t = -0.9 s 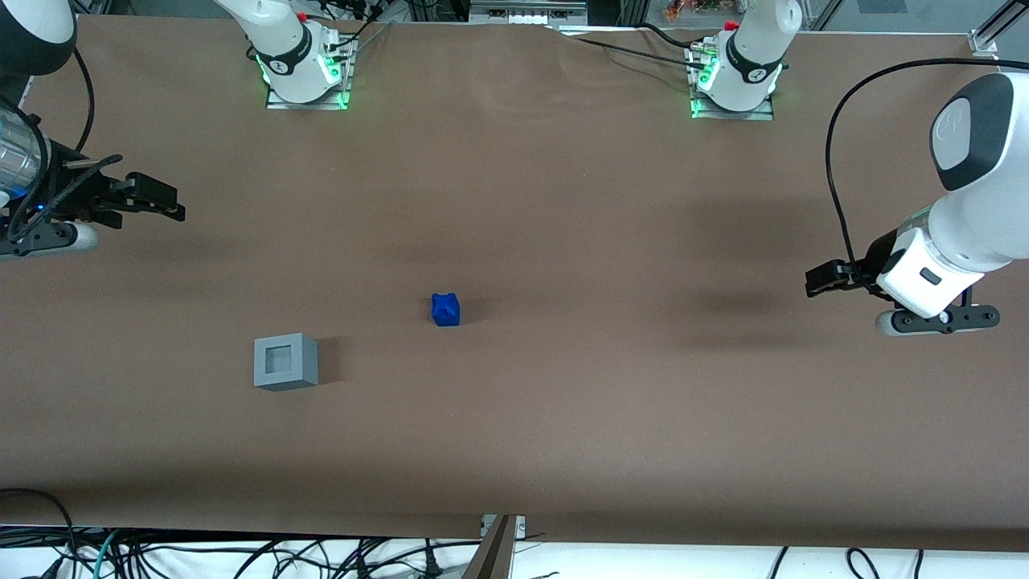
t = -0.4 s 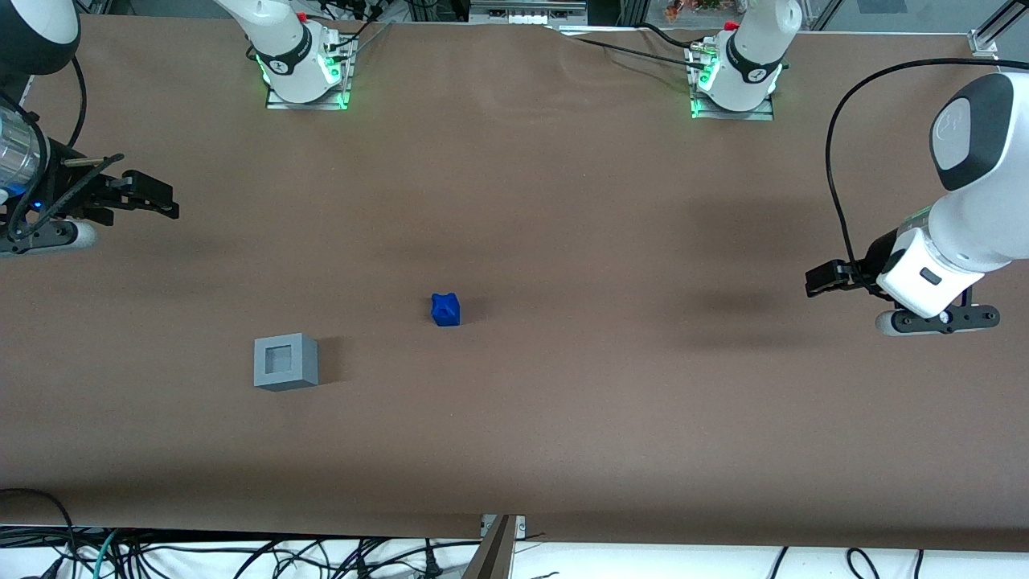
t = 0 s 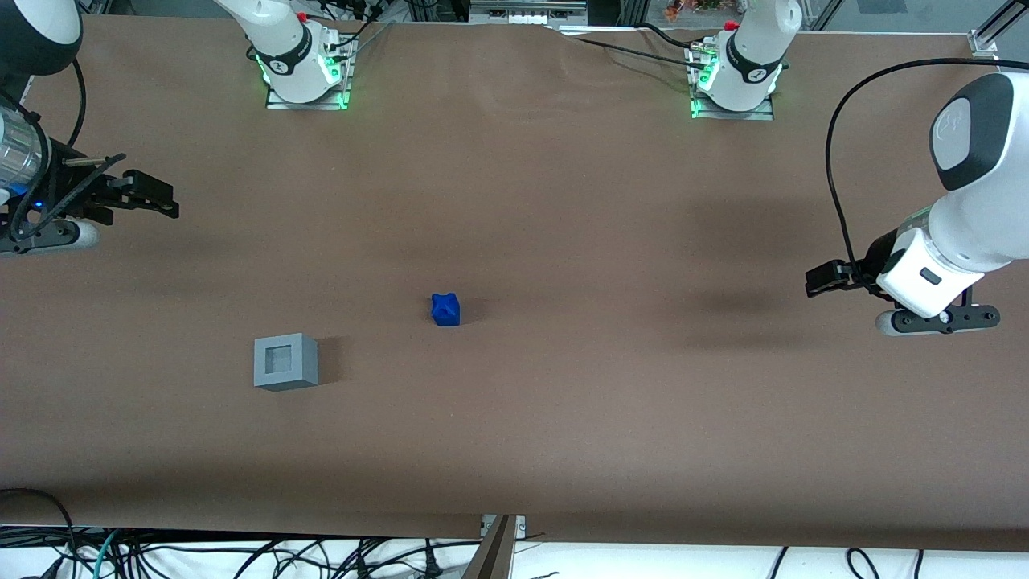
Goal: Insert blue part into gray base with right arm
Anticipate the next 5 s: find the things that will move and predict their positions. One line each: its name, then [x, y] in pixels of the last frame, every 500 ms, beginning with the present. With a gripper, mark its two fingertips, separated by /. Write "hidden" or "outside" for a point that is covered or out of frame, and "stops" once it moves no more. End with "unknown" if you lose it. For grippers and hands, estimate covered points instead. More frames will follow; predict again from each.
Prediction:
blue part: [445, 309] [445, 309] [445, 309] [445, 309] [445, 309] [445, 309] [445, 309] [445, 309] [429, 314] [389, 327] [300, 339]
gripper: [115, 220]/[175, 213] [117, 218]/[177, 211] [116, 217]/[176, 210] [117, 217]/[177, 211] [202, 249]/[259, 242] [371, 302]/[419, 302] [416, 308]/[461, 311] [426, 309]/[468, 312] [436, 310]/[463, 312] [391, 324]/[416, 324] [278, 342]/[304, 337]

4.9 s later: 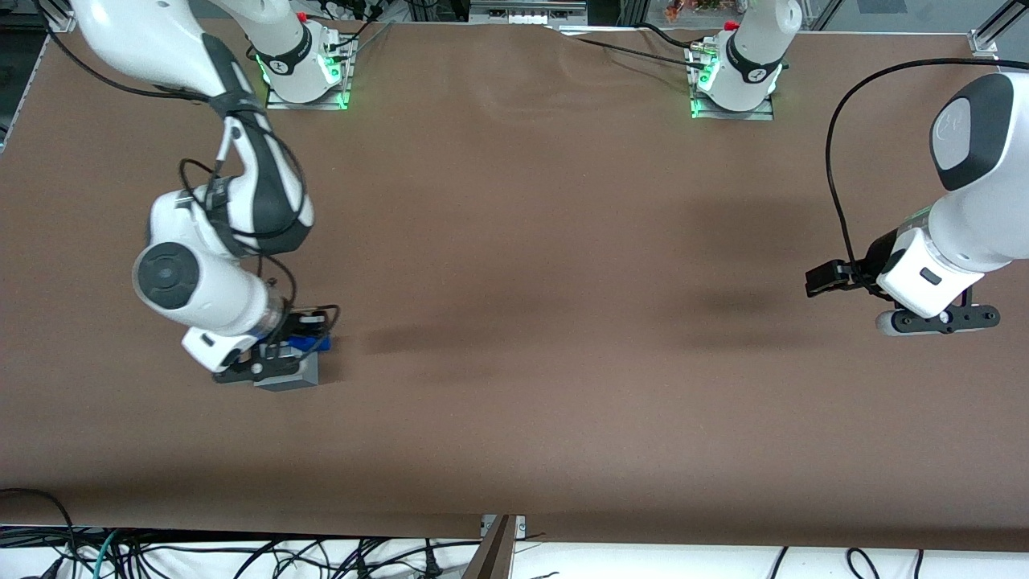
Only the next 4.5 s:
blue part: [310, 338] [263, 342] [262, 346] [266, 350] stops
gripper: [295, 338]/[321, 335] [247, 346]/[273, 341] [247, 348]/[273, 344] [254, 353]/[279, 349] [255, 359]/[280, 355] [258, 361]/[283, 357] [245, 365]/[286, 358] [207, 343]/[259, 334] [137, 256]/[198, 247] [132, 251]/[193, 243]

